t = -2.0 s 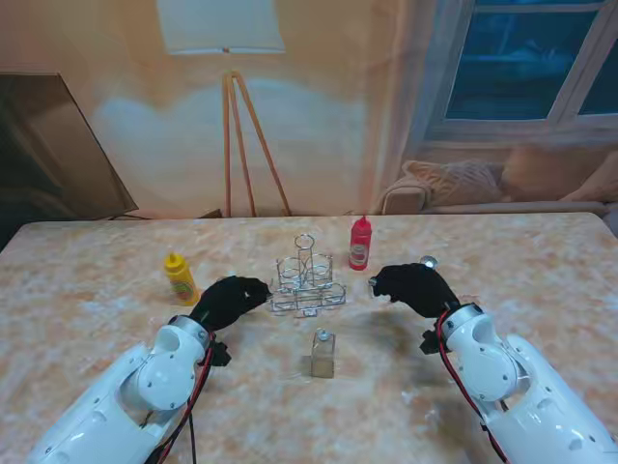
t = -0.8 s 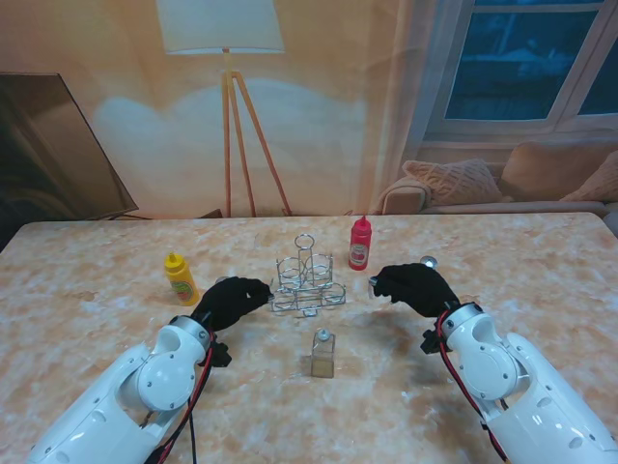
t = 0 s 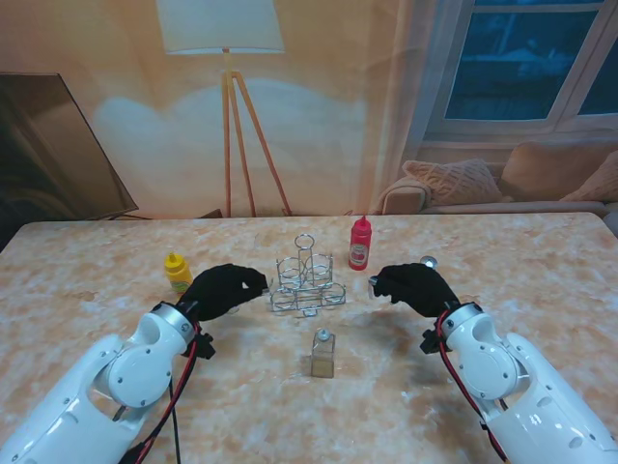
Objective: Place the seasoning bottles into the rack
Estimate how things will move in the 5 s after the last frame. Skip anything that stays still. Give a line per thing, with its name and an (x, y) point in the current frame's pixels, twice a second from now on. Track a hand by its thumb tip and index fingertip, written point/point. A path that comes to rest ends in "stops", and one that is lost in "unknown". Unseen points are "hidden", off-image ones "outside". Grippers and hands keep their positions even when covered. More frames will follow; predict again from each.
left hand: (267, 290)/(266, 281) (253, 278)/(258, 257) (213, 263)/(216, 222) (189, 266)/(185, 216) (184, 270)/(176, 225) (184, 273)/(177, 236) (185, 277)/(179, 251) (185, 277)/(183, 255) (188, 279)/(184, 256) (191, 279)/(186, 256) (194, 270)/(190, 246)

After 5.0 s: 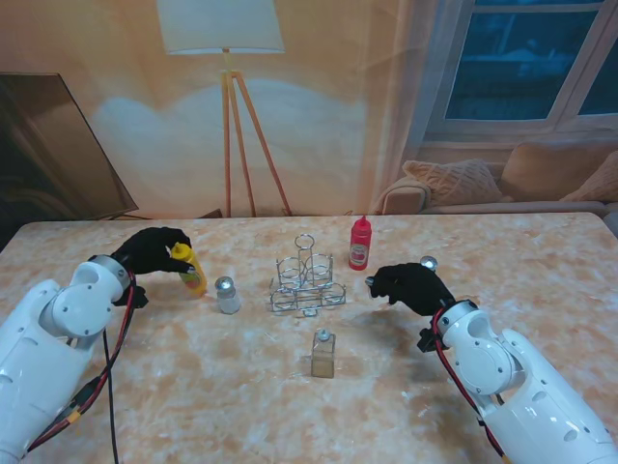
yellow mustard bottle: (189, 270) (207, 245) (237, 229) (263, 224) (285, 228) (295, 235) (294, 239) (292, 242) (291, 252) (291, 257) (289, 258)
left hand: (194, 270)/(190, 246) (211, 246)/(210, 222) (240, 228)/(240, 205) (267, 223)/(267, 200) (290, 226)/(290, 203) (300, 234)/(300, 211) (300, 237)/(301, 214) (298, 240)/(299, 217) (297, 249)/(298, 226) (295, 253)/(298, 233) (295, 249)/(298, 235)

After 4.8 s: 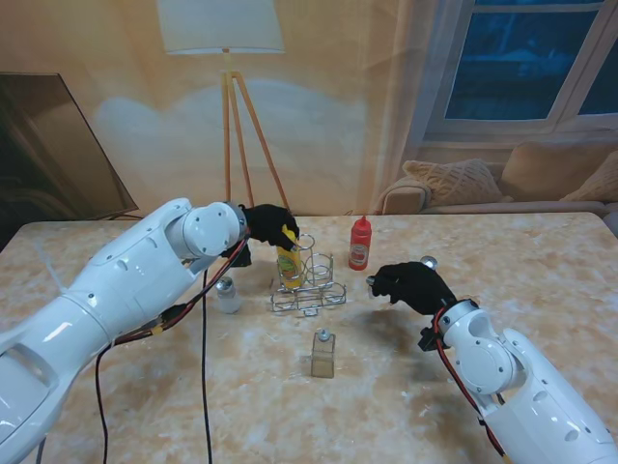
left hand: (295, 248)/(298, 235) (294, 249)/(296, 236) (296, 251)/(298, 235) (289, 243)/(292, 223) (271, 241)/(275, 217) (243, 252)/(247, 224) (209, 268)/(213, 236) (187, 289)/(189, 251) (182, 314)/(182, 266) (197, 329)/(196, 279) (217, 315)/(217, 267)

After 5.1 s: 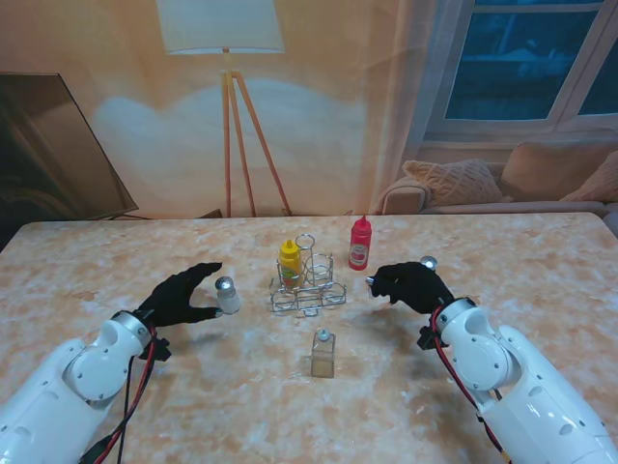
salt shaker with silver cap: (228, 295) (228, 295) (228, 298) (229, 299) (233, 300) (241, 289) (269, 277) (289, 276) (294, 280) (291, 284) (286, 286)
left hand: (221, 312)/(221, 265) (235, 309)/(239, 269) (232, 305)/(240, 284) (232, 305)/(240, 288) (237, 304)/(243, 291) (244, 296)/(253, 282) (270, 283)/(280, 271) (292, 281)/(302, 269) (297, 285)/(307, 274) (294, 289)/(303, 279) (289, 291)/(298, 281)

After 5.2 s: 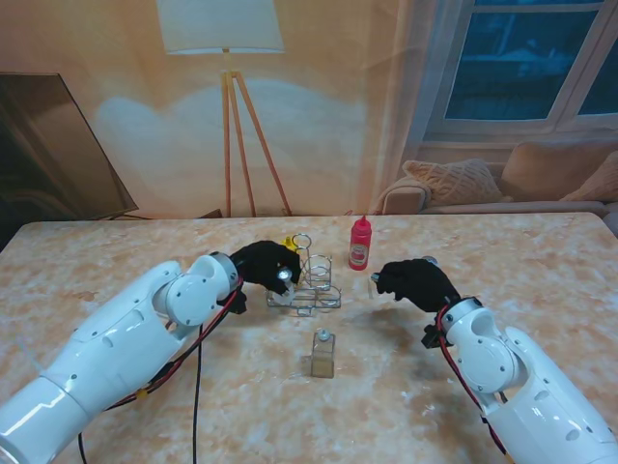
left hand: (287, 292)/(296, 282) (280, 291)/(291, 279) (281, 292)/(291, 280) (282, 293)/(292, 282) (285, 292)/(294, 280) (286, 287)/(294, 273) (286, 282)/(294, 265) (297, 300)/(308, 278) (321, 339)/(334, 308) (322, 348)/(336, 319) (324, 358)/(338, 331)

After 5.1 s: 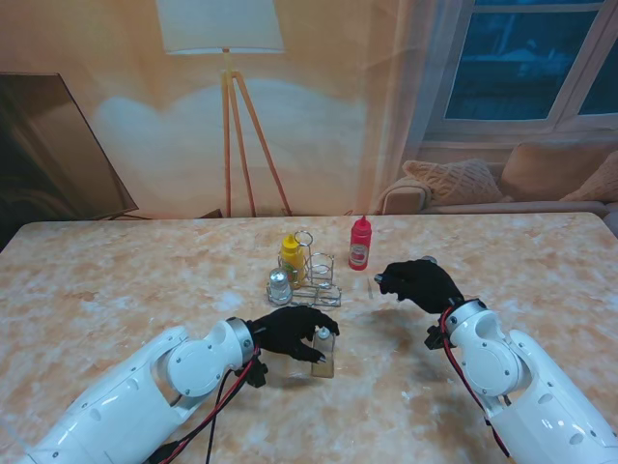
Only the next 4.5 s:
square glass bottle: (323, 353) (321, 353) (319, 352) (312, 334) (305, 302) (304, 292) (305, 289) stops
left hand: (324, 360)/(338, 334) (323, 361)/(335, 332) (321, 361)/(331, 330) (315, 342)/(324, 312) (307, 309)/(316, 281) (307, 299)/(316, 271) (308, 295)/(317, 267) stops

